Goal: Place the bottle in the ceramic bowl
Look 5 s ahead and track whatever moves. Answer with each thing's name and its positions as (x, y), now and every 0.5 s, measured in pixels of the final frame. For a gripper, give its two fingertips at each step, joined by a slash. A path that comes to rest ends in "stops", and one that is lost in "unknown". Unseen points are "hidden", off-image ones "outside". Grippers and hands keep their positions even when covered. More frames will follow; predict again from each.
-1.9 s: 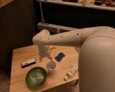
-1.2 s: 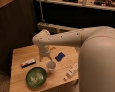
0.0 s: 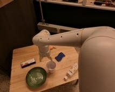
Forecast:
robot's right gripper: (41, 61)/(52, 60) (41, 61)/(52, 60) (41, 61)/(52, 59) (48, 57)/(59, 58) (61, 57)/(72, 61) (72, 61)/(82, 66) (73, 61)/(83, 67) (73, 63)/(83, 69) (74, 66)/(83, 72) (73, 66)/(82, 72) (72, 66)/(82, 71)

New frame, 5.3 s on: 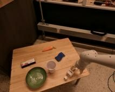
clear plastic bottle with white cap: (72, 71) (72, 71) (72, 71) (73, 71) (70, 69) (65, 67) (57, 72) (48, 80) (42, 88) (39, 87) (38, 85)
robot's right gripper: (70, 67)/(80, 73) (68, 68)/(77, 73) (67, 70)/(75, 74) (70, 72)/(73, 73) (70, 68)/(72, 69) (63, 68)/(65, 69) (54, 75)/(57, 75) (46, 85)/(48, 84) outside (36, 89)/(39, 88) (34, 89)/(36, 89)

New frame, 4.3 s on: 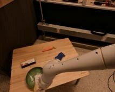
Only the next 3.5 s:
clear plastic bottle with white cap: (40, 88) (38, 86) (37, 84) (37, 83) (37, 83) (38, 81) (38, 80) (37, 80)
green ceramic bowl: (36, 78) (36, 78) (36, 78) (36, 78) (37, 78) (37, 78) (37, 79) (38, 79)
robot's right gripper: (38, 91)/(41, 90) (34, 89)/(37, 88) (34, 87)/(36, 86) (35, 84)/(37, 84) (34, 85)/(39, 84) (30, 84)/(44, 81) (30, 83)/(44, 80) (32, 82)/(46, 80)

